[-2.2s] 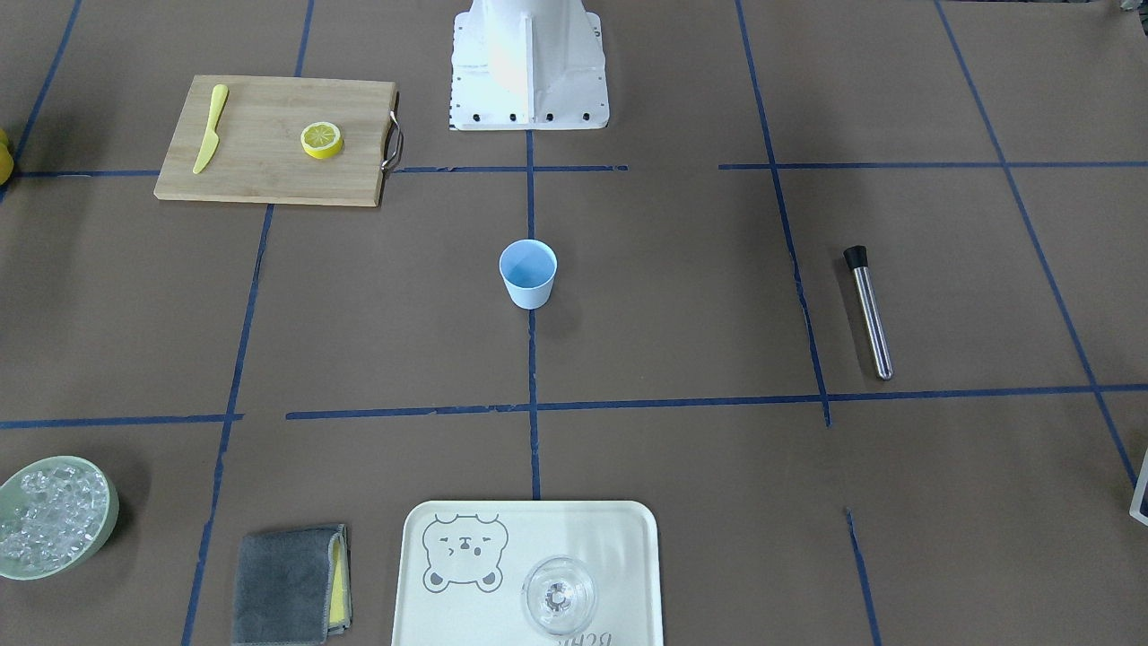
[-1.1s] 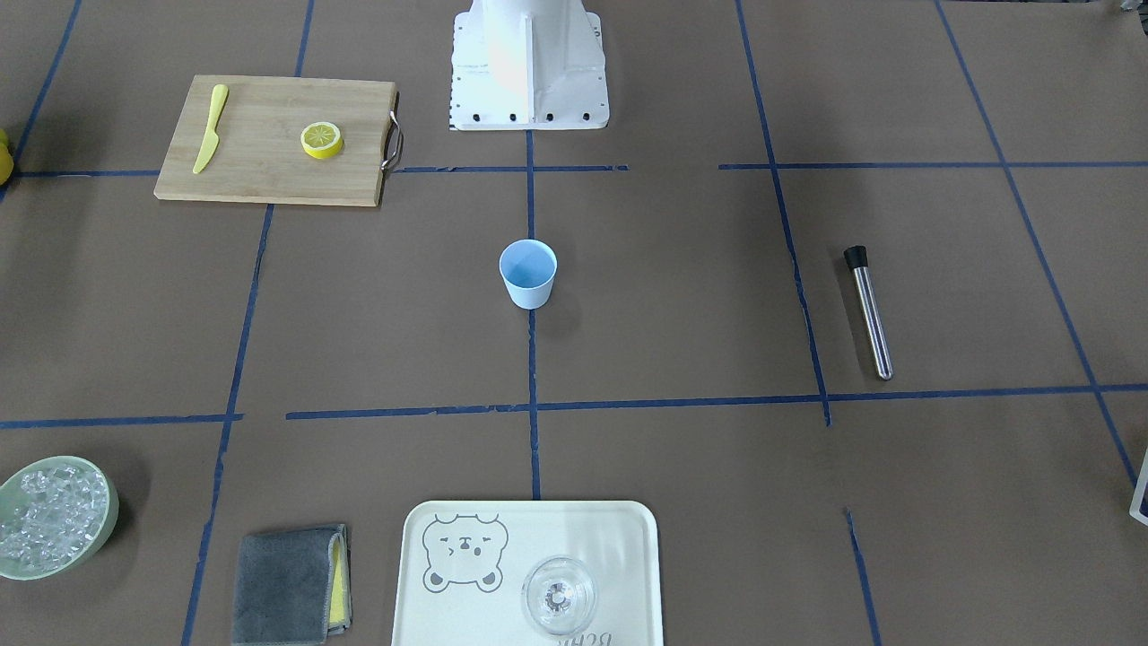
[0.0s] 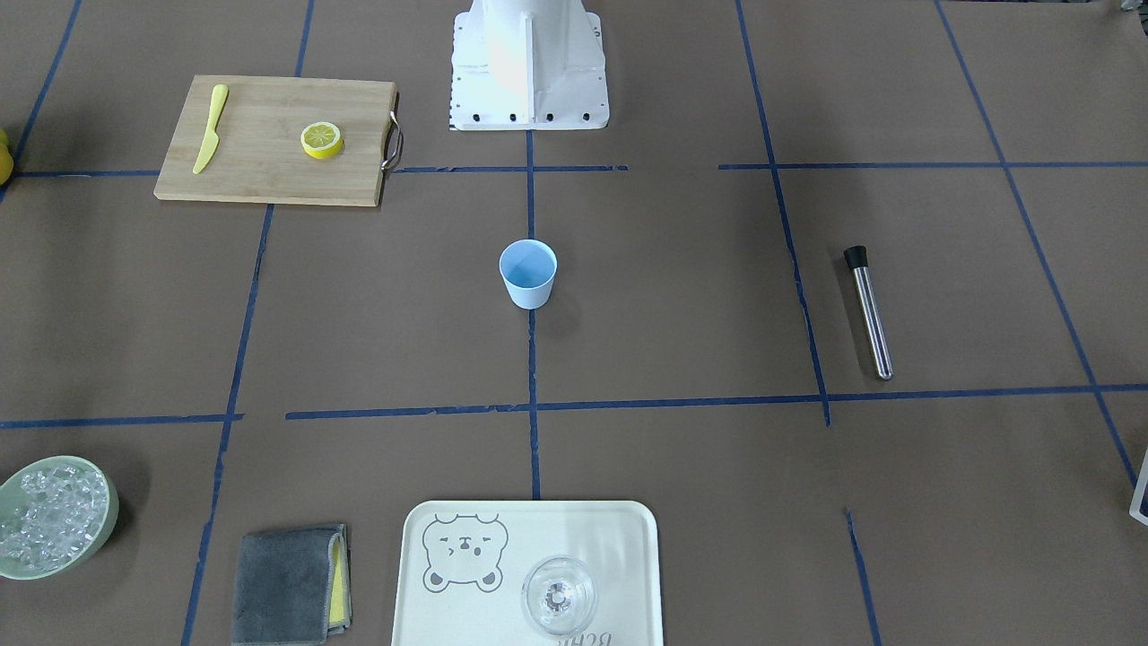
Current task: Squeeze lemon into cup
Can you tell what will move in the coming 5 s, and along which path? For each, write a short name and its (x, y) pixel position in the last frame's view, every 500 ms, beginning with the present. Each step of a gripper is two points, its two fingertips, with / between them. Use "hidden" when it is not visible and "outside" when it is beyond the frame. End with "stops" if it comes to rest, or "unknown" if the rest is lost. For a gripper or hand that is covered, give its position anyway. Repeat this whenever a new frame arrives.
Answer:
robot's right gripper: outside (49, 265)/outside (232, 252)/(159, 271) (331, 176)/(266, 182) (335, 142)/(276, 149) (345, 141)/(286, 146) (352, 145)/(295, 148) (356, 142)/(300, 146) (347, 145)/(294, 147) stops

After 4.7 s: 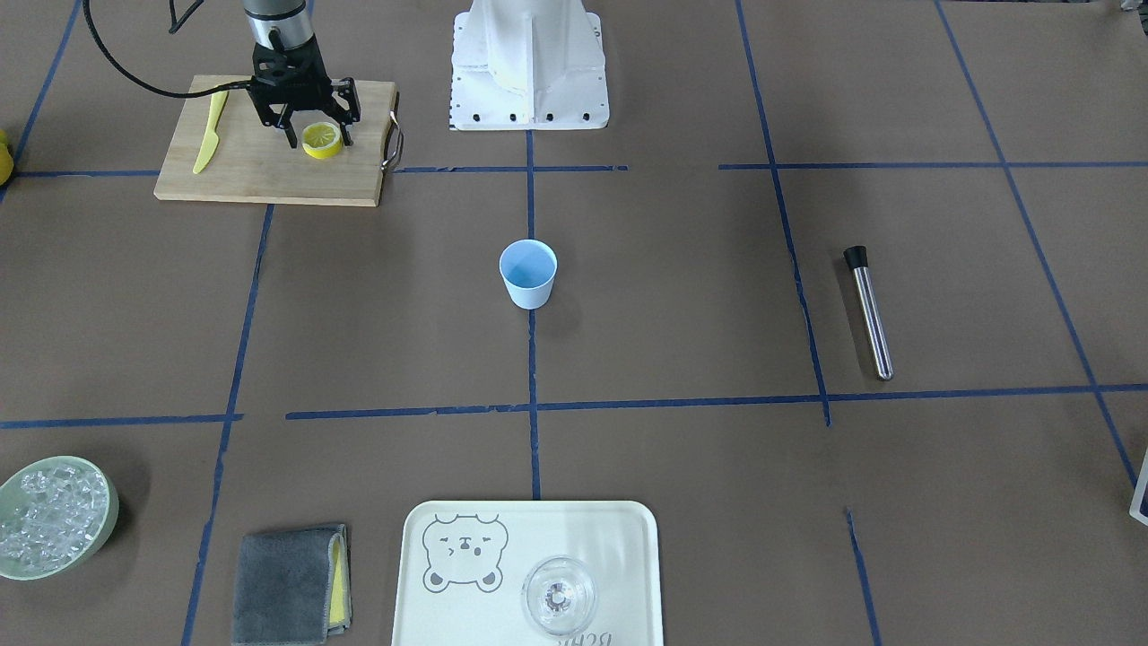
lemon slice: (321, 135) (323, 132) (324, 130) (353, 120) (387, 109) (441, 135) (496, 166) (507, 195) (517, 222) (524, 243) (530, 263)
lemon slice: (321, 138) (324, 137) (326, 135) (355, 129) (391, 123) (443, 153) (498, 188) (506, 214) (513, 240) (519, 257) (525, 273)
lemon slice: (323, 142) (324, 140) (326, 138) (358, 142) (396, 147) (403, 148) stops
robot's right gripper: (347, 143)/(297, 146) (345, 144)/(301, 146) (346, 142)/(309, 144) (369, 126)/(331, 130) (419, 119)/(396, 123) (471, 137)/(451, 138) (511, 184)/(494, 183) (520, 228)/(503, 227) (538, 240)/(522, 240) (553, 242)/(516, 242) (565, 237)/(497, 238)

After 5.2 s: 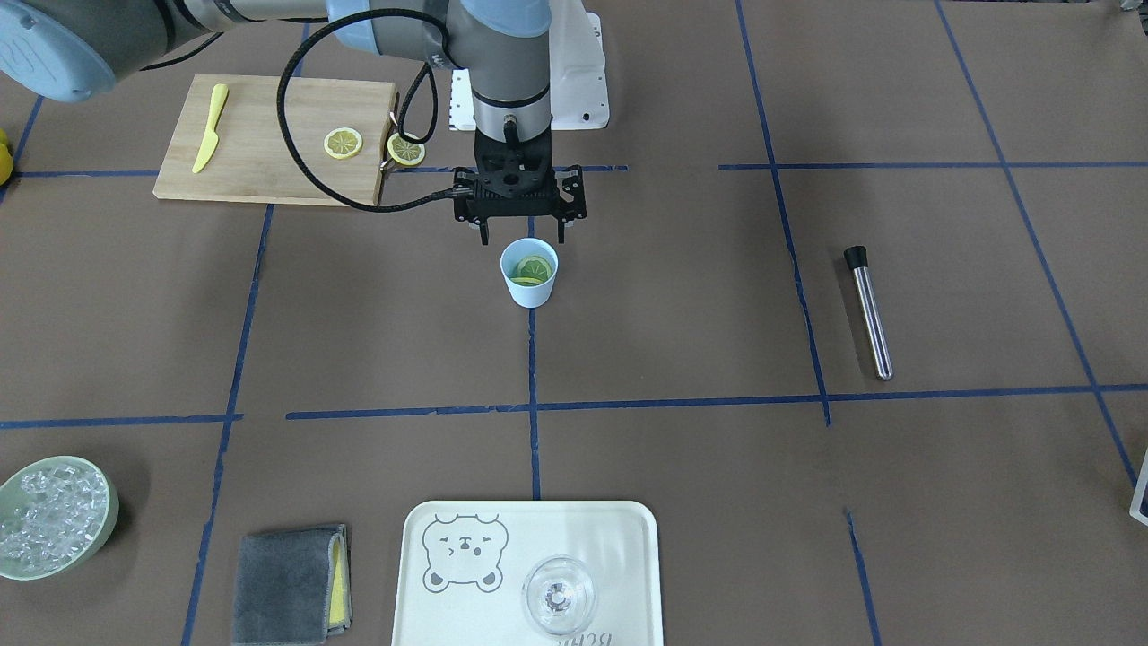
robot's left gripper: outside outside outside outside outside outside/(1146, 218) (1108, 289)/(1030, 261) (1047, 345)/(962, 306) (963, 354)/(887, 333) (906, 344)/(838, 333) (927, 357)/(861, 352)
robot's right gripper: (555, 240)/(486, 242) (412, 277)/(335, 291) (135, 298)/(45, 326) outside outside outside stops

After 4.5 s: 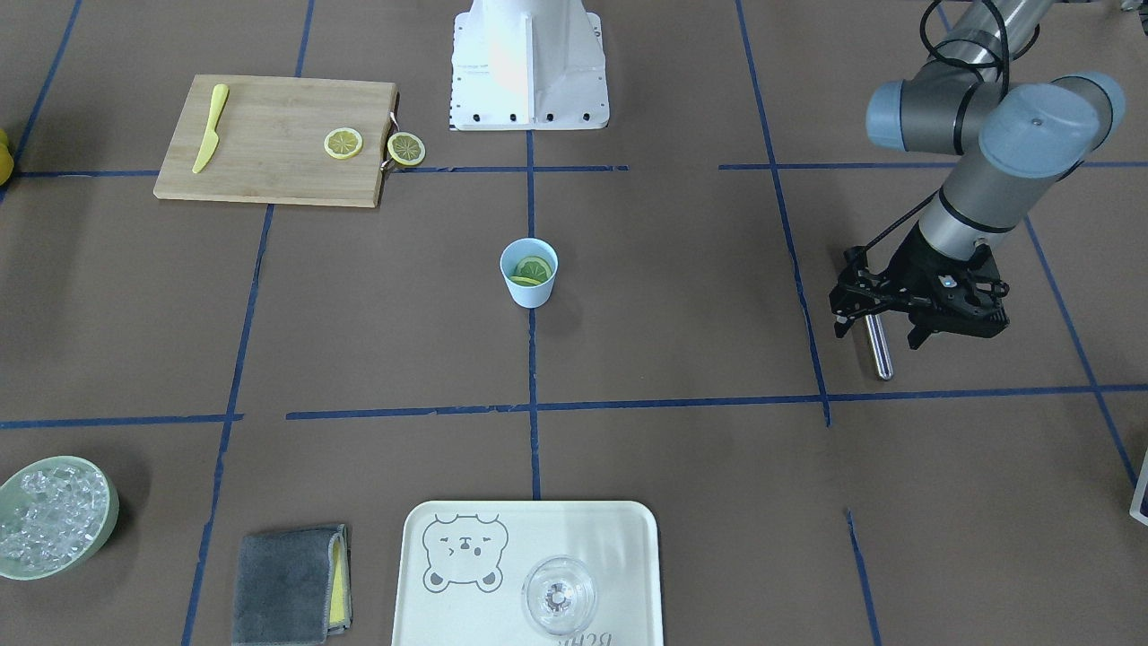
steel muddler with black tip: (868, 312) (868, 312) (868, 312) (868, 312) (868, 312) (861, 323) (853, 336) (836, 341) (773, 307) (709, 273) (648, 248)
robot's left gripper: (907, 345)/(839, 334) (927, 357)/(862, 352) (930, 373)/(867, 367) (913, 374)/(858, 367) (896, 373)/(860, 368) (885, 369)/(866, 366) (868, 378)/(848, 373) (829, 393)/(807, 382) (795, 371)/(772, 355) (729, 289)/(710, 269) (601, 215)/(587, 193)

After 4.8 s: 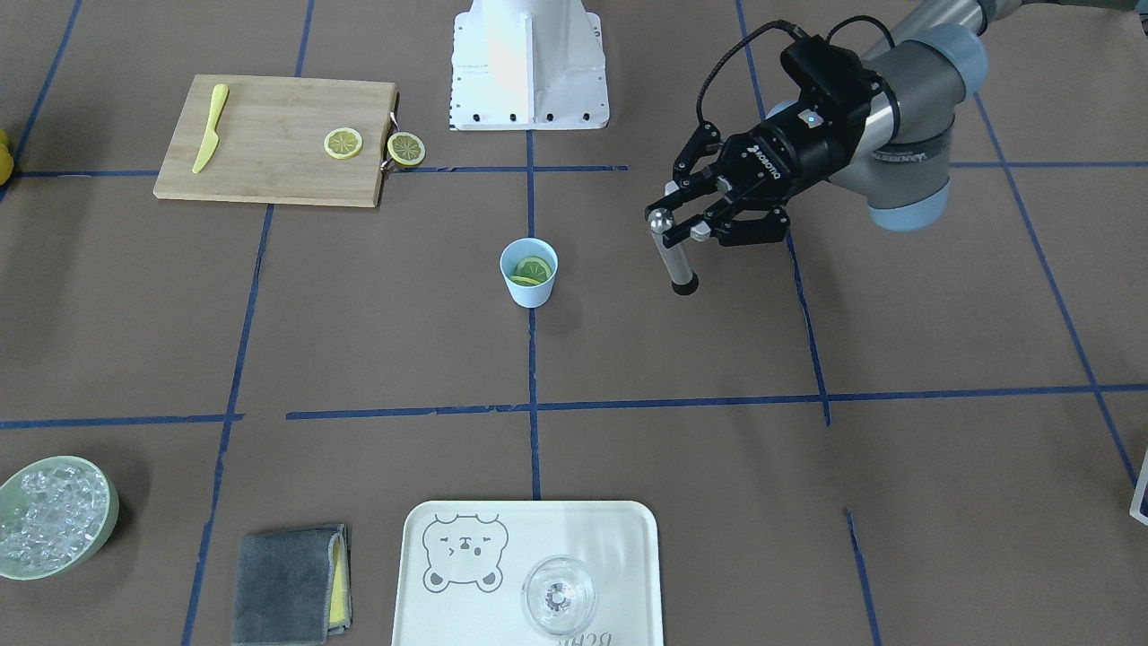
steel muddler with black tip: (673, 253) (615, 242) (557, 231) (515, 224) (518, 228) (521, 233) (527, 248) (535, 274) (618, 272) (711, 267) (803, 263)
robot's left gripper: (660, 242)/(644, 221) (533, 193)/(519, 171) (504, 196)/(491, 176) (503, 204)/(490, 185) (518, 225)/(506, 208) (511, 213)/(498, 196) (502, 218)/(487, 199) (494, 272)/(478, 257) (548, 310)/(533, 299) (676, 311)/(659, 301) (804, 291)/(784, 282)

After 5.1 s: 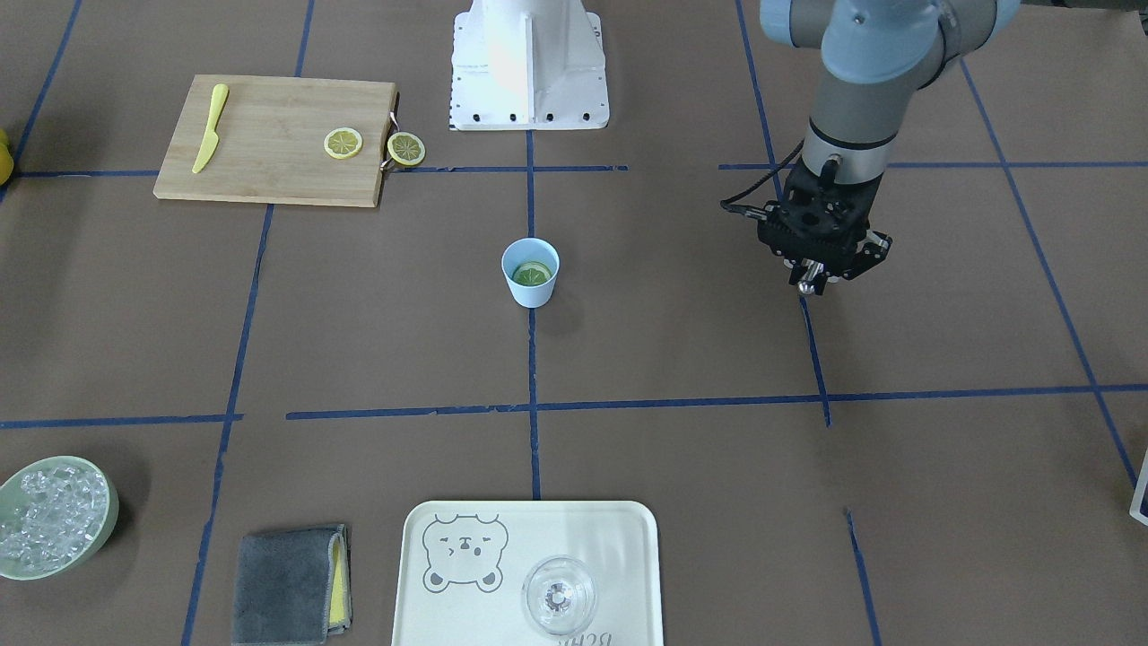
steel muddler with black tip: (814, 262) (827, 263) (839, 265) (845, 272) (846, 284) stops
robot's left gripper: (815, 290)/(793, 282) (839, 292)/(817, 290) (851, 321)/(831, 321) (863, 335)/(843, 335) (865, 343)/(846, 343) (885, 342)/(832, 340) (1008, 343)/(934, 330) outside/(1127, 261) outside outside outside

